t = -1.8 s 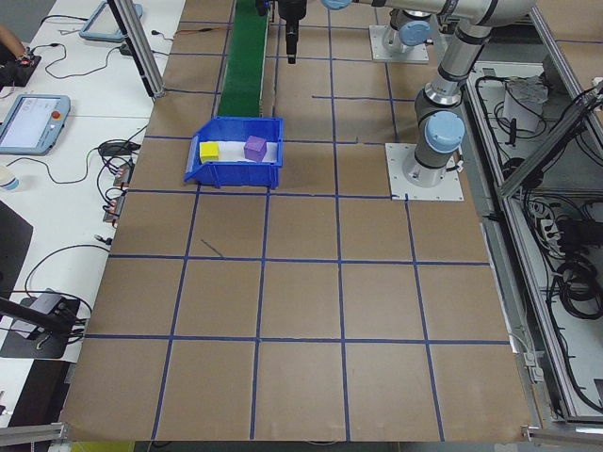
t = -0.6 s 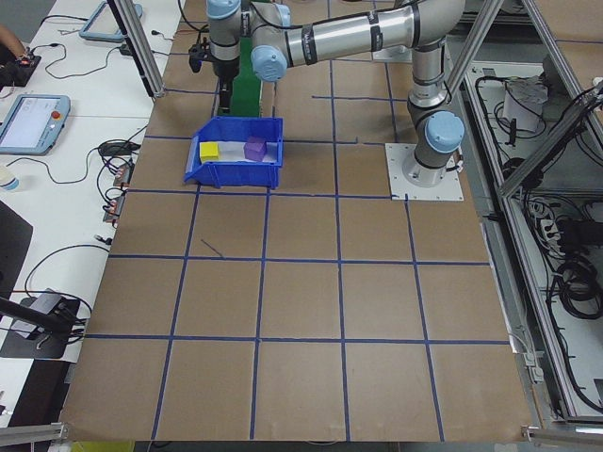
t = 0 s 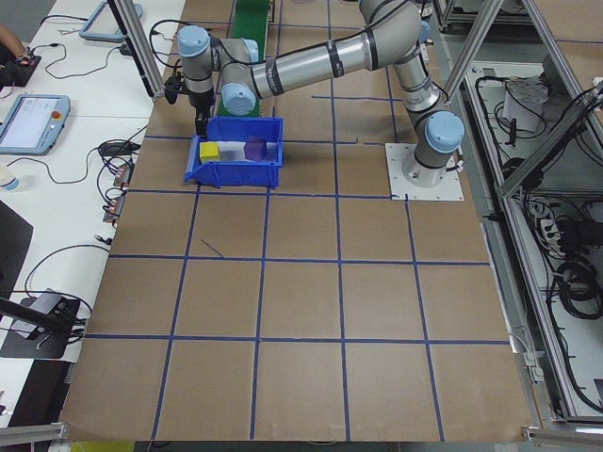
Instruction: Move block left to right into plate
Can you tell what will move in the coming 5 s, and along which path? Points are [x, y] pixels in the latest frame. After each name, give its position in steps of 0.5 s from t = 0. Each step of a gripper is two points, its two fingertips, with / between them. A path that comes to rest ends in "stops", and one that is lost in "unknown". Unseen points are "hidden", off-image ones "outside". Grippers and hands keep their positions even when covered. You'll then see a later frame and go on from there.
yellow block: [209, 152] [208, 148] [206, 145] [208, 136] [221, 111] [233, 87] [236, 86] [240, 85] [242, 84] hidden hidden
robot's left gripper: [203, 143]/[206, 123] [204, 156]/[207, 139] [208, 157]/[209, 149] [201, 140]/[203, 131] [211, 101]/[214, 93] [232, 93]/[237, 81] [235, 88]/[240, 72] [237, 81]/[242, 63] [244, 116]/[255, 98] [244, 137]/[260, 121] [248, 148]/[264, 132]

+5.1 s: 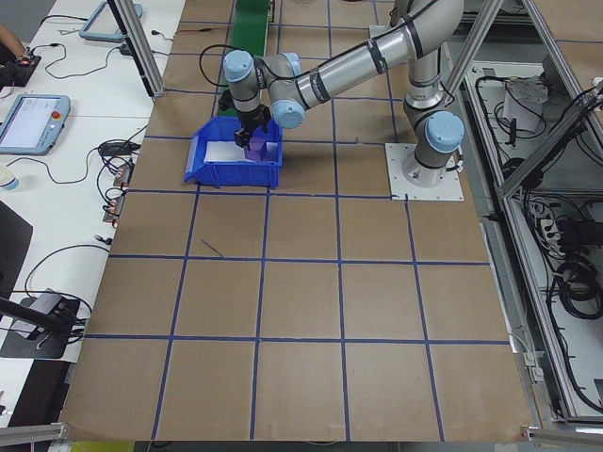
yellow block: hidden hidden [246, 56] [246, 54] [247, 50] [248, 44] [248, 39] [249, 36] hidden hidden hidden
purple block: [255, 148] [253, 149] [251, 149] [249, 149] [248, 148] [246, 146] [244, 144] [242, 135] [239, 112] [237, 92] [238, 92]
robot's left gripper: [248, 149]/[263, 134] [245, 157]/[260, 141] [243, 161]/[258, 145] [240, 158]/[255, 142] [238, 153]/[253, 136] [241, 155]/[255, 139] [246, 154]/[251, 148] [232, 133]/[236, 126] [232, 91]/[234, 84] [234, 97]/[238, 90] [234, 103]/[241, 87]

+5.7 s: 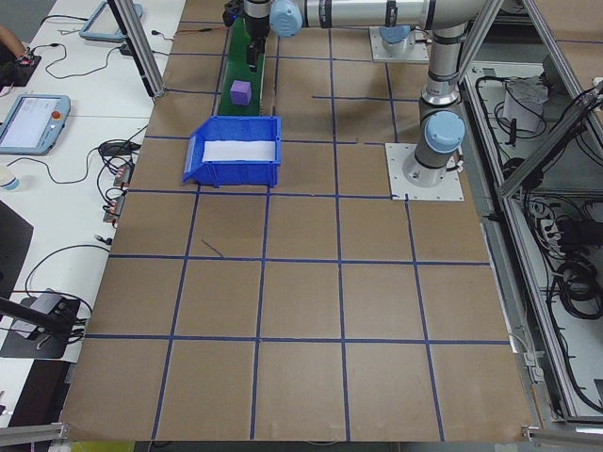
purple block: [240, 92] [241, 88] [242, 82] [242, 76] [243, 71] [244, 65] [244, 60] [245, 55] [246, 50] [247, 47] [247, 42]
robot's left gripper: [252, 71]/[259, 54] [288, 63]/[293, 44] [285, 62]/[288, 43] [282, 63]/[283, 44] [282, 65]/[284, 46] [287, 66]/[288, 47] [294, 69]/[295, 50] [299, 68]/[300, 49] [305, 66]/[306, 46] [313, 65]/[313, 46] [308, 63]/[308, 43]
robot's right gripper: outside [243, 1]/outside [244, 4]/[250, 0] [250, 8]/[252, 5] outside outside outside outside outside outside outside

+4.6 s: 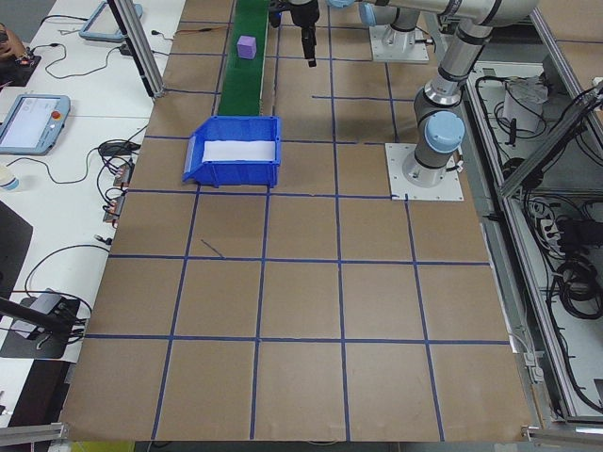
purple block: [247, 47] [248, 42] [248, 36] [249, 31] [250, 26] [250, 21] [250, 17] [251, 13] [252, 9] [252, 5] hidden
robot's left gripper: [313, 65]/[312, 46] [307, 63]/[307, 43] [302, 62]/[302, 43] [301, 63]/[301, 43] [301, 61]/[301, 42] [300, 60]/[301, 40] [300, 62]/[301, 44] [294, 68]/[295, 51] stops
robot's right gripper: outside outside outside outside outside outside outside outside [244, 6]/[251, 3] [249, 12]/[253, 9] outside

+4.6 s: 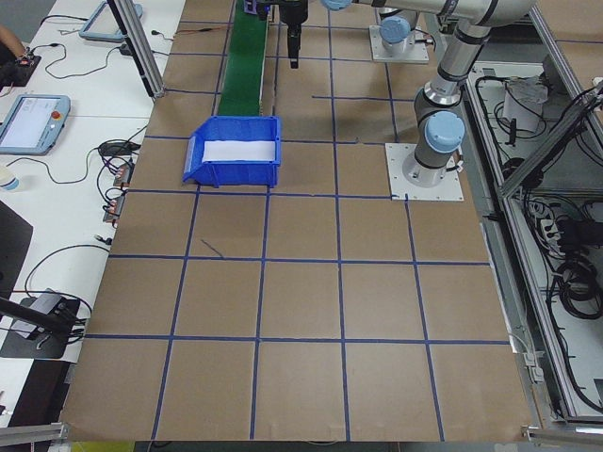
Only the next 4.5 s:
robot's right gripper: [250, 12]/[253, 9] outside outside outside outside outside outside outside outside outside

